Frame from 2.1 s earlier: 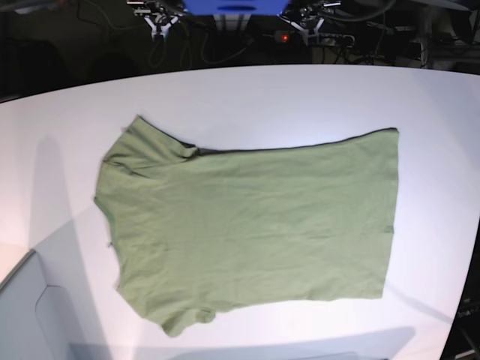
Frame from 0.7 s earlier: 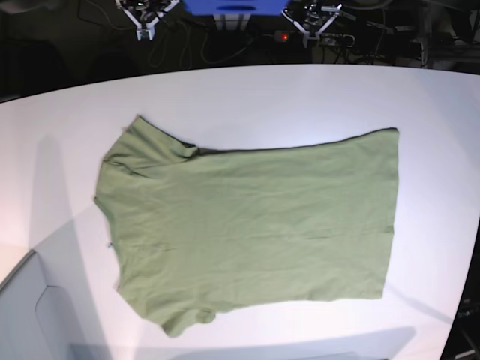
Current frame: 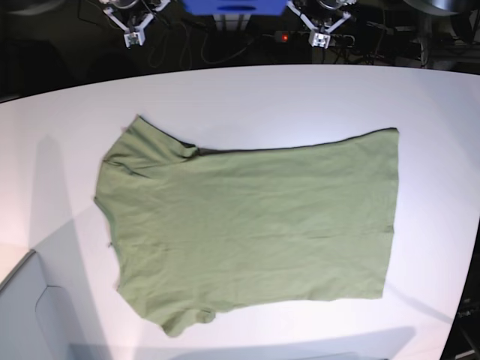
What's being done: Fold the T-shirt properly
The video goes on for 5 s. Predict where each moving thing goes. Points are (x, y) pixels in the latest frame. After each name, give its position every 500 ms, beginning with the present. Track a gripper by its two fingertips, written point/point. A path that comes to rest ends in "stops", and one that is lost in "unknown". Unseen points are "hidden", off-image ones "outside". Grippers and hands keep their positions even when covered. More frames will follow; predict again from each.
green T-shirt: (241, 225) (241, 225) (241, 225) (241, 225) (241, 225) (241, 225) (241, 225) (242, 225) (243, 225) (241, 217) (238, 192)
robot's left gripper: (315, 24)/(315, 24) (340, 21)/(340, 21) (357, 35)/(357, 35) (390, 75)/(384, 76) (420, 103)/(406, 109) (422, 132)/(408, 139) (411, 127)/(398, 133) (405, 130)/(404, 131) (405, 130)/(404, 131) (404, 121)/(402, 121) (401, 88)/(400, 89)
robot's right gripper: (144, 25)/(143, 25) (139, 32)/(138, 32) (136, 42)/(135, 42) (153, 83)/(131, 88) (150, 126)/(128, 131) (149, 131)/(126, 136) (149, 130)/(126, 134) (141, 132)/(114, 136) (147, 133)/(121, 137) (120, 127)/(118, 127) (110, 112)/(108, 112)

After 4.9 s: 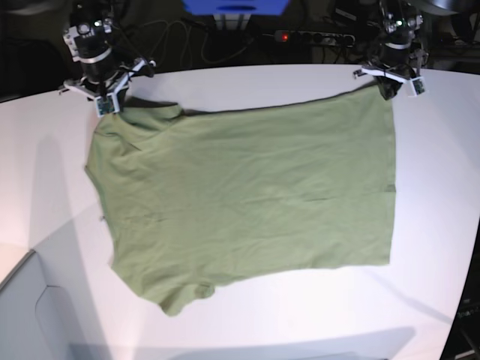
robot's left gripper: (400, 92)/(399, 92) (420, 81)/(418, 81) (420, 97)/(418, 97) (419, 128)/(417, 128) (420, 136)/(418, 137) (422, 150)/(421, 151) (419, 153)/(417, 153) (418, 153)/(417, 154) (422, 146)/(410, 154) (422, 131)/(404, 141) (415, 123)/(399, 133)
robot's right gripper: (111, 116)/(109, 116) (112, 90)/(110, 90) (111, 119)/(110, 120) (109, 155)/(107, 156) (127, 179)/(125, 180) (128, 191)/(127, 191) (133, 189)/(132, 189) (132, 189)/(131, 189) (143, 195)/(117, 201) (142, 173)/(116, 180) (104, 165)/(79, 169)

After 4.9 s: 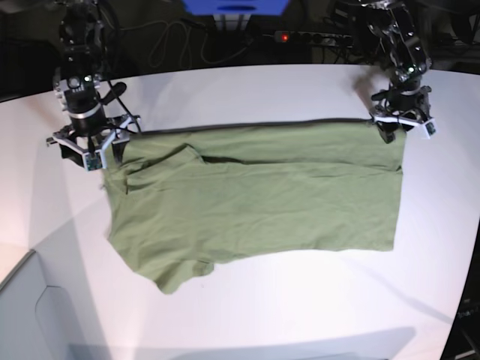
green T-shirt: (244, 193) (245, 193) (245, 192) (245, 190) (245, 189) (244, 173) (241, 157) (239, 150) stops
robot's left gripper: (416, 123)/(399, 134) (406, 127)/(405, 128) (407, 127)/(405, 128) (413, 133)/(412, 134) (418, 140)/(416, 141) (408, 103)/(406, 104) (407, 89)/(405, 90) (407, 84)/(405, 85) (423, 78)/(404, 87) (451, 137)/(431, 147) (432, 201)/(412, 210)
robot's right gripper: (110, 167)/(84, 172) (99, 151)/(75, 154) (97, 150)/(96, 150) (88, 173)/(87, 173) (87, 175)/(86, 175) (92, 128)/(91, 128) (82, 111)/(81, 112) (83, 109)/(82, 110) (94, 106)/(65, 115) (94, 177)/(63, 185) (124, 221)/(95, 230)

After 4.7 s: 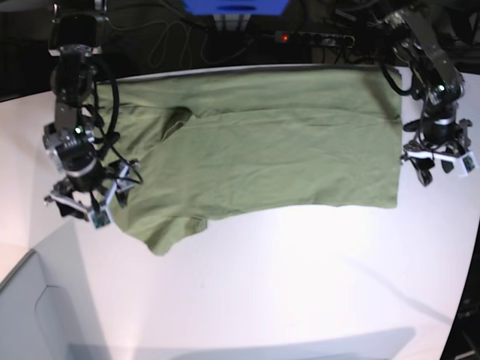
green T-shirt: (239, 149) (239, 149) (239, 149) (239, 149) (239, 149) (239, 149) (239, 149) (239, 149) (239, 150) (239, 149) (240, 138)
robot's left gripper: (456, 166)/(437, 178) (426, 207)/(407, 216) (422, 198)/(404, 206) (420, 209)/(400, 216) (408, 202)/(390, 209) (399, 205)/(398, 205) (400, 204)/(399, 204) (400, 203)/(399, 203) (401, 199)/(400, 199) (412, 200)/(411, 201) (409, 180)/(408, 180)
robot's right gripper: (113, 210)/(83, 219) (126, 217)/(97, 226) (126, 214)/(97, 223) (127, 216)/(98, 224) (126, 216)/(97, 225) (125, 242)/(96, 250) (144, 246)/(118, 253) (143, 240)/(127, 244) (132, 239)/(131, 239) (131, 239)/(130, 240) (125, 209)/(124, 209)

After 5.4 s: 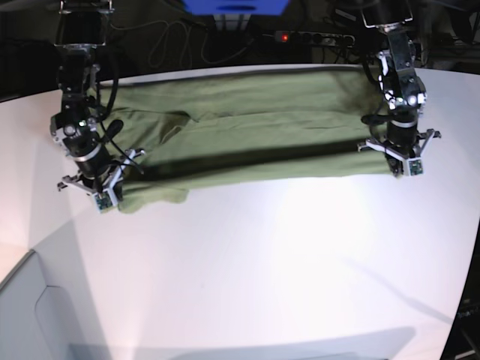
robot's left gripper: (410, 174)/(409, 174) (409, 166)/(408, 166) (408, 158)/(407, 158) (407, 154)/(406, 154) (416, 156)/(406, 157) (425, 160)/(403, 165) (407, 159)/(401, 160) (409, 162)/(408, 163) (409, 160)/(408, 161) stops
robot's right gripper: (112, 204)/(111, 205) (114, 188)/(113, 189) (115, 173)/(114, 174) (116, 166)/(105, 170) (121, 176)/(91, 186) (122, 174)/(92, 185) (121, 175)/(91, 185) (120, 185)/(90, 196) (127, 190)/(98, 202) (126, 182)/(119, 185) (121, 174)/(121, 175)

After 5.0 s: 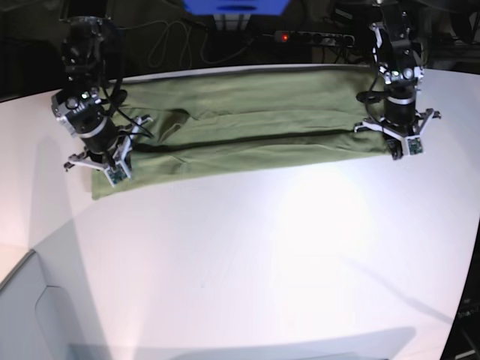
green T-shirt: (236, 124) (235, 121) (233, 117) stops
robot's left gripper: (410, 157)/(409, 157) (409, 141)/(407, 141) (414, 135)/(413, 135) (411, 129)/(410, 129) (408, 124)/(407, 124) (419, 126)/(403, 129) (422, 130)/(405, 132) (430, 128)/(413, 131) (429, 126)/(412, 129) (441, 119)/(425, 123) (451, 117)/(436, 124)
robot's right gripper: (121, 174)/(121, 175) (114, 160)/(113, 161) (108, 158)/(107, 158) (113, 142)/(112, 142) (114, 135)/(111, 137) (120, 141)/(98, 157) (165, 143)/(147, 163) (166, 133)/(148, 153) (150, 151)/(129, 170) (153, 166)/(152, 166) (156, 133)/(155, 134)

